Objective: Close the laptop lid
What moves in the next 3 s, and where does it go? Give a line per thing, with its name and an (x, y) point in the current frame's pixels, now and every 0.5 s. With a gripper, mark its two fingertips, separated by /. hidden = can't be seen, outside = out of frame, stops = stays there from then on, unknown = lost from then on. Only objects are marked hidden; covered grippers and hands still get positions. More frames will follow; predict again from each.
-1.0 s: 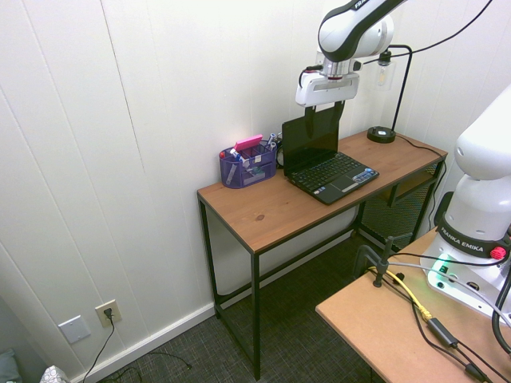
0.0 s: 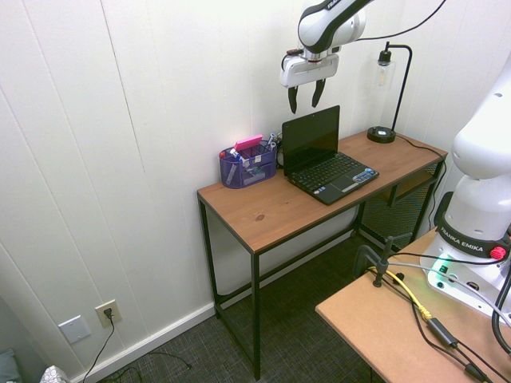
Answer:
robot gripper: (294, 113)/(314, 107) (287, 116)/(306, 111) (291, 120)/(305, 115) (295, 123)/(304, 120) (300, 124)/(304, 122) (305, 127)/(308, 126) (316, 133)/(319, 132)

